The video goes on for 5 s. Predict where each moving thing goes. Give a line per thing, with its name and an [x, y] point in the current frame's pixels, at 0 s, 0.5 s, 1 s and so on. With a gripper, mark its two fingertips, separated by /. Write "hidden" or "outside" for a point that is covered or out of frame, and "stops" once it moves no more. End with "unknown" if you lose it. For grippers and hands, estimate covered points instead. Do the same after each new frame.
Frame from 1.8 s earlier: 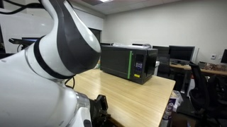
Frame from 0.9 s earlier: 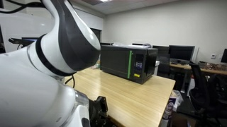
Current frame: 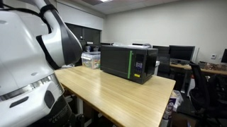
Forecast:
gripper: outside outside outside [79, 126]/[79, 126] outside outside outside outside outside outside outside

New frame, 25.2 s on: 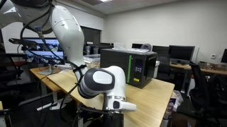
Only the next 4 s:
gripper: outside outside outside outside outside outside [102, 100]/[102, 100] [92, 78]/[92, 78] [58, 78]/[58, 78]

